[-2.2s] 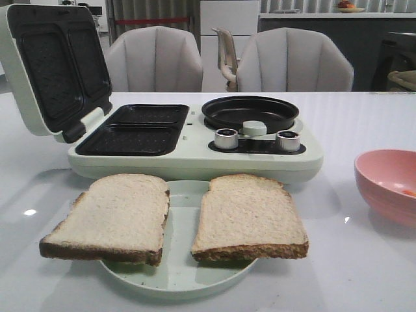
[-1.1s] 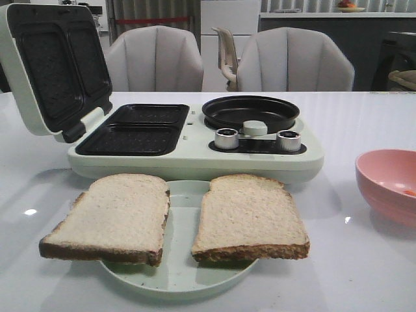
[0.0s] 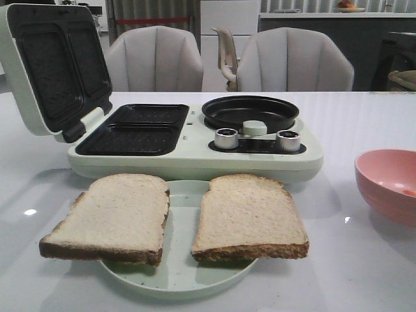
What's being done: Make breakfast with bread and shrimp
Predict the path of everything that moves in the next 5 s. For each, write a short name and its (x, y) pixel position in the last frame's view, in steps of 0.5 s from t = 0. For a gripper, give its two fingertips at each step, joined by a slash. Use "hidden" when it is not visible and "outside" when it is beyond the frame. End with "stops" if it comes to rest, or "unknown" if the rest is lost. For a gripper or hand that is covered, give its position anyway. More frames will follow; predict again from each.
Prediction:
pale bread slice with dark crust: (109, 218) (109, 218) (109, 218) (109, 218) (109, 218) (109, 218) (109, 218) (109, 218) (109, 160) (108, 84) (116, 26)
robot's left gripper: outside outside outside outside outside (5, 195)/(10, 236) (52, 195)/(46, 258) (85, 215)/(81, 268) (87, 216)/(85, 241) (44, 132)/(49, 152) outside

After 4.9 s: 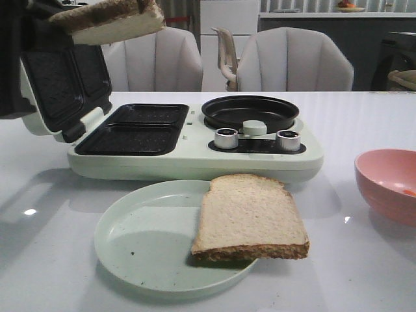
pale bread slice with dark crust: (108, 21) (145, 48) (159, 73) (155, 94) (153, 99) (150, 104) stops
tan bread slice: (250, 217) (250, 217) (250, 217) (250, 217) (250, 217) (250, 217) (250, 217) (250, 217) (250, 217) (246, 219) (241, 223)
robot's left gripper: outside/(30, 3) (96, 12)/(102, 27) (129, 43)/(132, 55) (126, 67)/(130, 82) (122, 67)/(130, 96) outside/(89, 39) outside/(40, 41) outside outside outside outside
robot's right gripper: outside outside outside outside outside outside outside outside (368, 183)/outside (278, 214)/(333, 231) (260, 211)/(290, 221)

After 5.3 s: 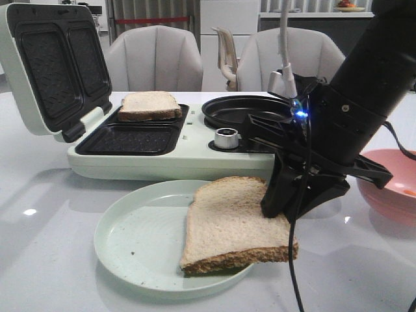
tan bread slice: (237, 225) (200, 169) (162, 112) (135, 106) (122, 129) stops
robot's right gripper: (267, 213)/(282, 218) (266, 135)/(282, 141) (206, 61)/(219, 68) (159, 97)/(170, 103) (155, 107)/(179, 119) (243, 43)/(272, 43) (396, 31)/outside outside stops

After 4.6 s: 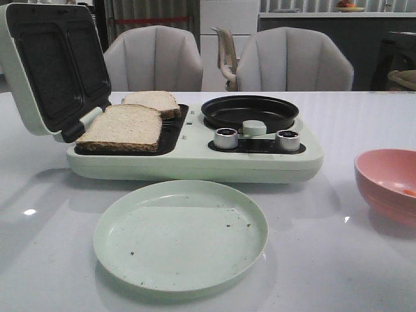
mint green sandwich maker lid: (56, 72) (56, 72) (56, 72) (89, 85) (123, 98) (132, 108) stops
robot's left gripper: outside outside outside (12, 25)/(19, 21) (77, 53)/(84, 51) (37, 9)/(45, 7) outside outside stops

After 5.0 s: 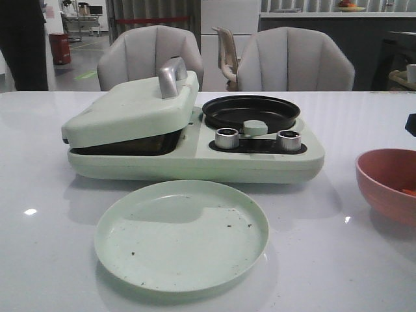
pink bowl: (398, 186) (391, 181) (396, 119) (344, 47) (303, 26) (269, 22) (267, 29) (264, 24) (261, 15) (264, 15) (328, 32)
orange and white shrimp: (412, 194) (403, 187) (404, 133) (335, 70) (294, 54) (264, 53) (264, 59) (255, 76) (244, 95) (234, 112) (230, 117)
orange and white shrimp: hidden hidden (413, 136) (348, 76) (305, 58) (273, 53) (272, 60) (267, 79) (260, 101) (259, 119) (263, 123)
robot's right gripper: outside outside outside (384, 1)/outside outside outside outside outside outside outside outside

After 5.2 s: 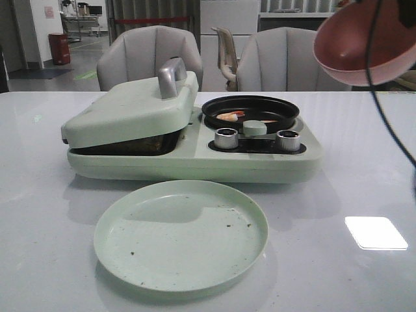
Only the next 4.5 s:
pink bowl: (367, 41) (410, 117) (409, 167) (407, 179) stops

